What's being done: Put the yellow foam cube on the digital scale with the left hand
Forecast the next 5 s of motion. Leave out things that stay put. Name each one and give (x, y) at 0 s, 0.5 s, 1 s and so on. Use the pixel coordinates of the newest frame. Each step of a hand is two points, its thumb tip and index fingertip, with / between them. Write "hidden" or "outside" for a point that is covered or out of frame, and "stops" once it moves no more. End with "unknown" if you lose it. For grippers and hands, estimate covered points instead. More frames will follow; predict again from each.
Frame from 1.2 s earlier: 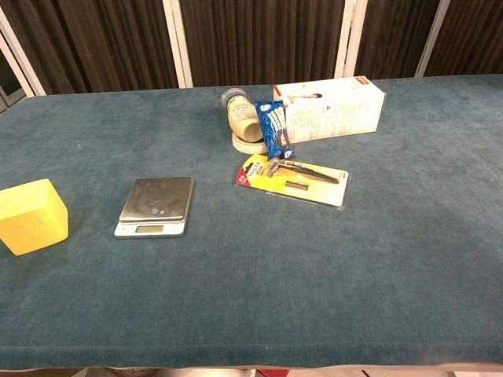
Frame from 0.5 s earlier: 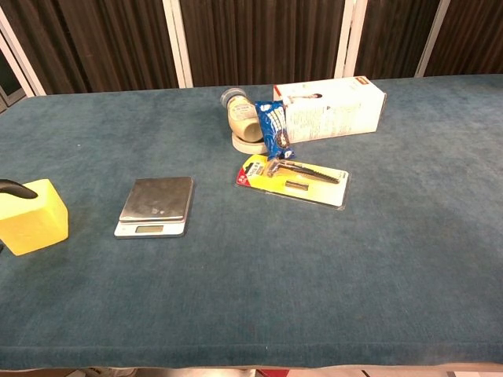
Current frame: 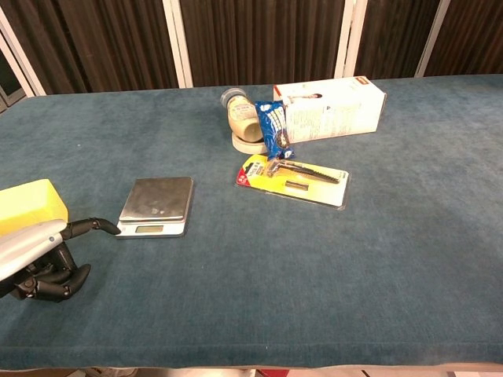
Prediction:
yellow foam cube: (30, 216) (30, 216) (30, 216) (30, 216) (30, 216) (30, 216) (30, 216) (31, 202) (67, 164) (127, 155) (144, 178)
left robot hand: (88, 266)/(119, 232) (94, 261)/(123, 224) (93, 264)/(124, 229) (94, 267)/(125, 231) (91, 260)/(120, 215) (76, 209)/(95, 138) (50, 214)/(68, 144) (47, 218)/(64, 166) (84, 175)/(94, 138) (144, 166)/(152, 130) (158, 194)/(168, 150)

